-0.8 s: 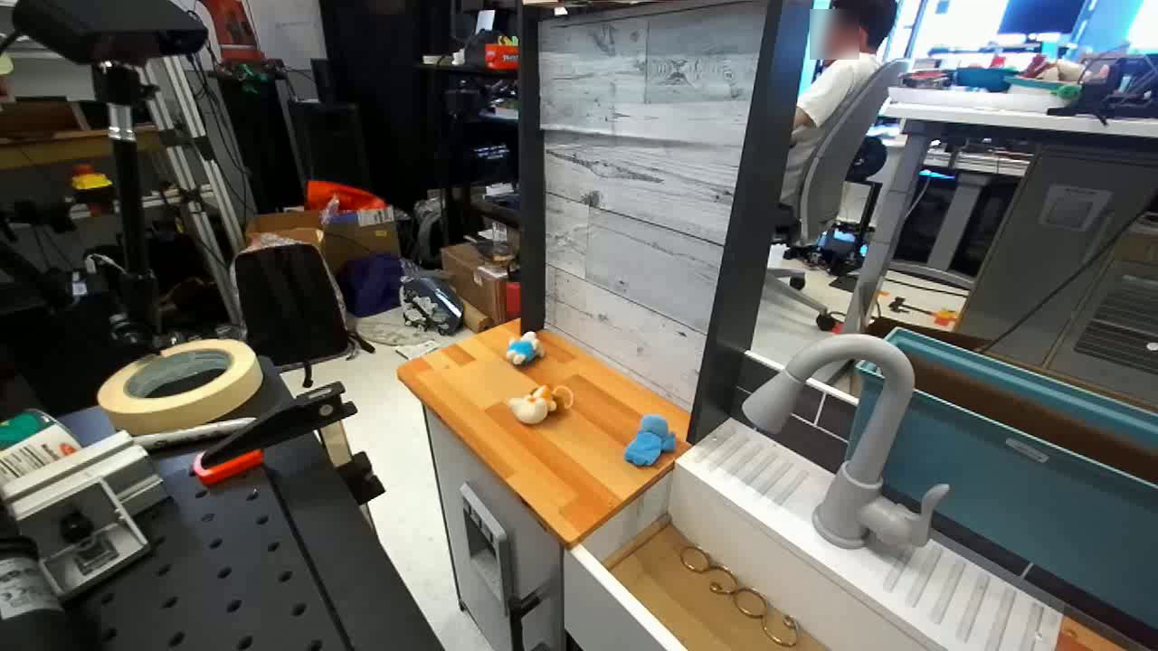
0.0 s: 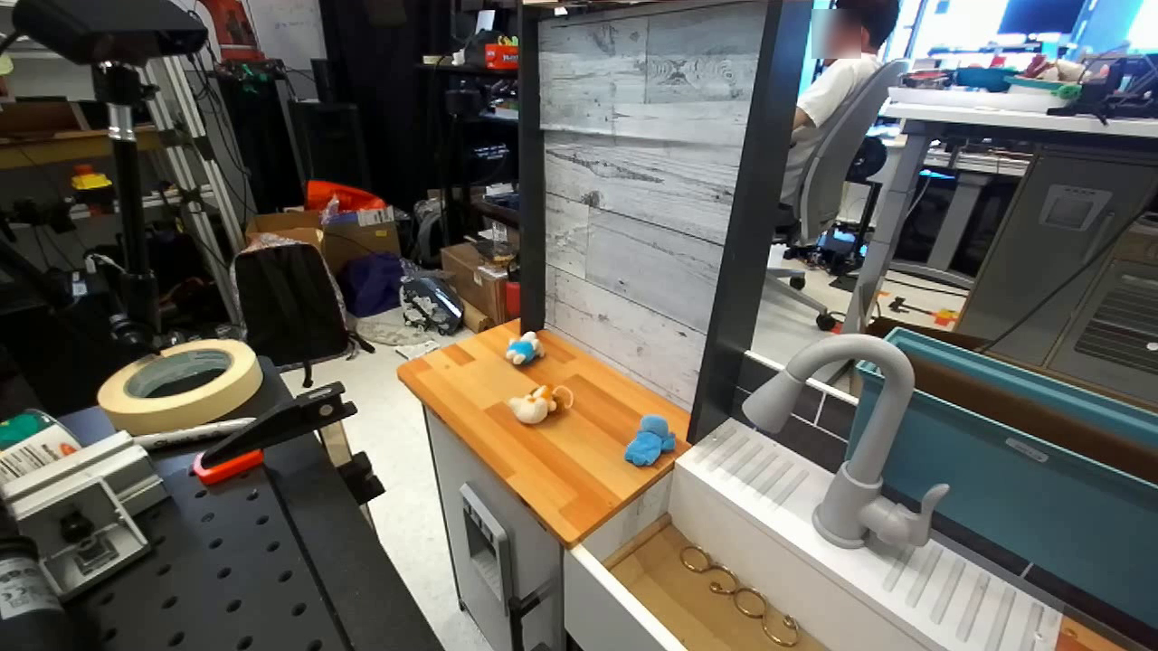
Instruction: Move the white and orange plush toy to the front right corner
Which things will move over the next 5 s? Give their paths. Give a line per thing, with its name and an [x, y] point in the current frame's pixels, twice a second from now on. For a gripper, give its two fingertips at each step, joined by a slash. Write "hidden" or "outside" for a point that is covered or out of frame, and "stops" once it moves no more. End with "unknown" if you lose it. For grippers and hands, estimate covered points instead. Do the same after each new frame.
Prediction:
white and orange plush toy: [534, 405] [534, 405] [534, 405] [534, 405] [534, 405] [534, 405] [534, 405] [537, 406] [540, 402] [524, 381] [494, 397]
gripper: outside/[395, 23] [512, 103]/[450, 111] [580, 223]/[513, 213] [581, 310]/[522, 291] [570, 378]/[518, 352] [564, 396]/[513, 368] [567, 421]/[517, 390] [560, 434]/[521, 409] [549, 419]/[536, 412] [541, 391]/[532, 387] [495, 409]/[485, 404]

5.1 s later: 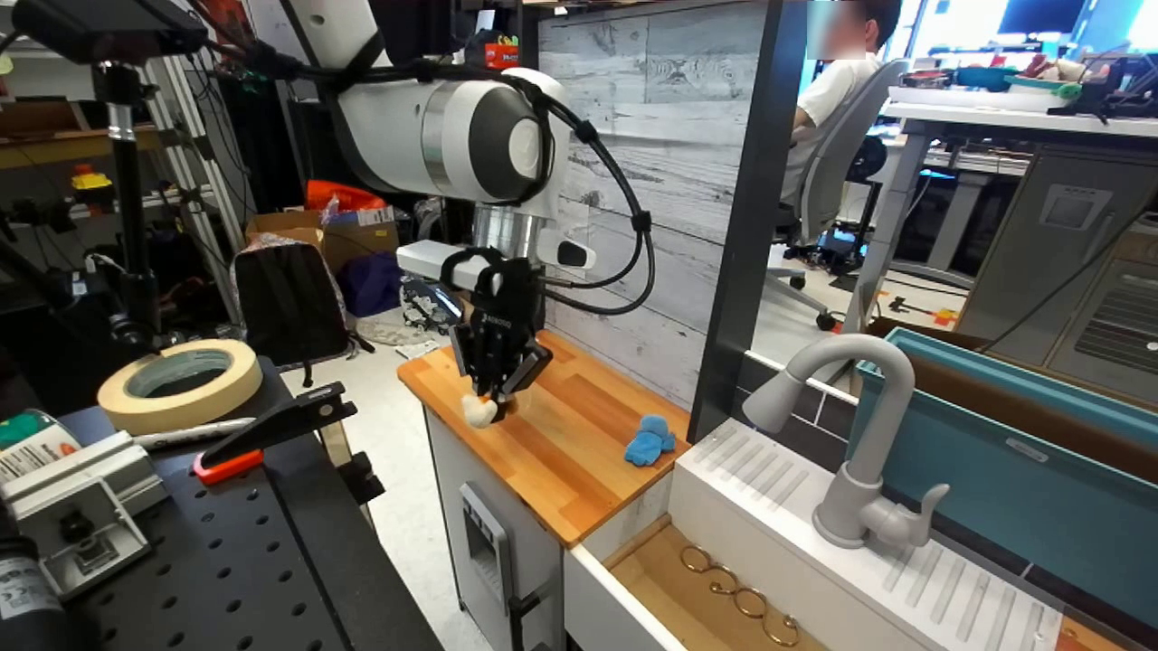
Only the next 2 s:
white and orange plush toy: [485, 407] [506, 437] [532, 454] [540, 469] [546, 483]
gripper: [495, 421]/[485, 416] [516, 451]/[506, 447] [543, 466]/[533, 462] [553, 483]/[542, 478] [583, 477]/[543, 459]

